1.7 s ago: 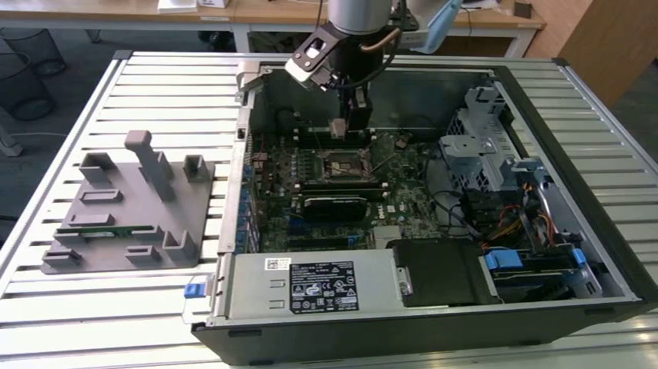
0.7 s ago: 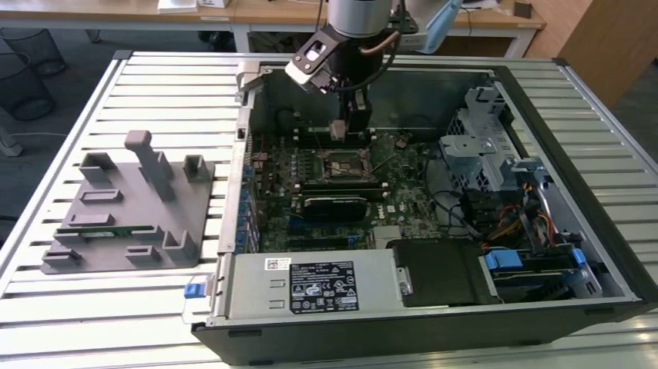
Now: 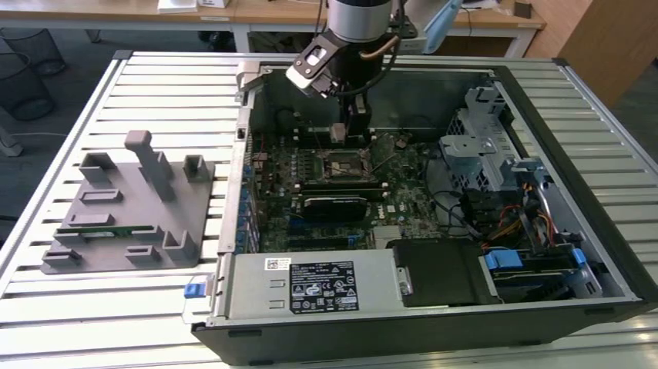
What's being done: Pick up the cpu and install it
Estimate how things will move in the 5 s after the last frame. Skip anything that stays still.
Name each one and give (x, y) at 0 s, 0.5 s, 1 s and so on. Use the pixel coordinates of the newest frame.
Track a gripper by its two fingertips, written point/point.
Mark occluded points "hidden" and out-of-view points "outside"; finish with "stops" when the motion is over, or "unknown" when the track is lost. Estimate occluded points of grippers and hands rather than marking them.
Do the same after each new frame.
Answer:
silver square CPU: (344, 131) (344, 135) (344, 138) (344, 141) (344, 144) (344, 147) (345, 150) (345, 152) stops
gripper: (351, 154)/(346, 136) (351, 158)/(345, 139) (350, 161)/(345, 143) (350, 164)/(345, 145) (350, 167)/(345, 149) (350, 170)/(346, 152) (352, 172)/(347, 153) (351, 174)/(347, 156) (351, 177)/(347, 159) stops

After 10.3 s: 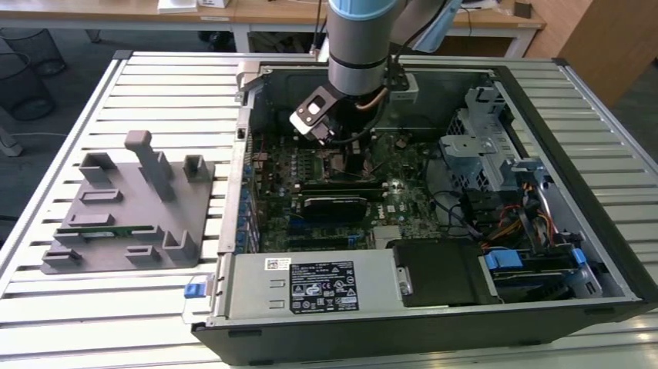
gripper: (350, 184)/(346, 162) (350, 182)/(346, 160) (349, 176)/(347, 162) (349, 170)/(348, 166) (349, 166)/(348, 166) (349, 165)/(349, 165) (349, 164)/(349, 163) (349, 162)/(349, 162) (349, 161)/(349, 160) (350, 157)/(350, 156) (350, 151)/(350, 150)

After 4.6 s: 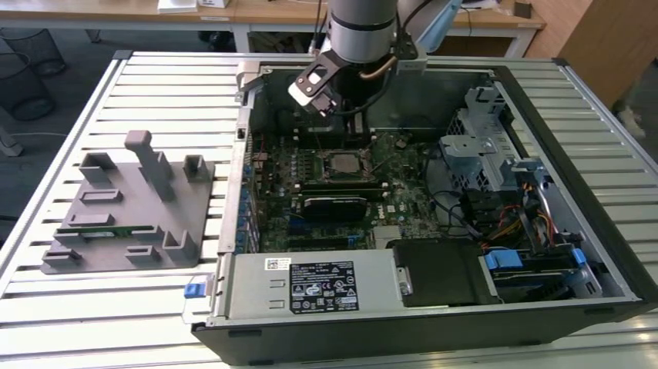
gripper: (350, 156)/(350, 155) (350, 149)/(350, 149) (351, 140)/(351, 140) (352, 136)/(352, 136) (353, 141)/(352, 141) (358, 142)/(358, 141) (371, 142)/(371, 141) (384, 142)/(384, 142) (396, 142)/(396, 142) (401, 143)/(401, 142) (404, 144)/(404, 143)

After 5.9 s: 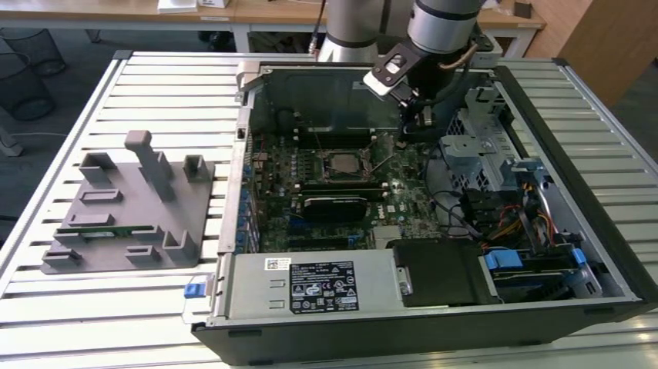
metal CPU socket load plate: (380, 153) (379, 152) (379, 152) (378, 152) (377, 152) (375, 151) (372, 150) (369, 150) stops
gripper: (403, 148)/(403, 148) (402, 152)/(402, 152) (401, 154)/(401, 154) (397, 155)/(397, 155) (392, 157)/(392, 156) (388, 158)/(388, 158) (383, 160)/(383, 159) (379, 161)/(379, 161) (375, 162)/(375, 162) stops

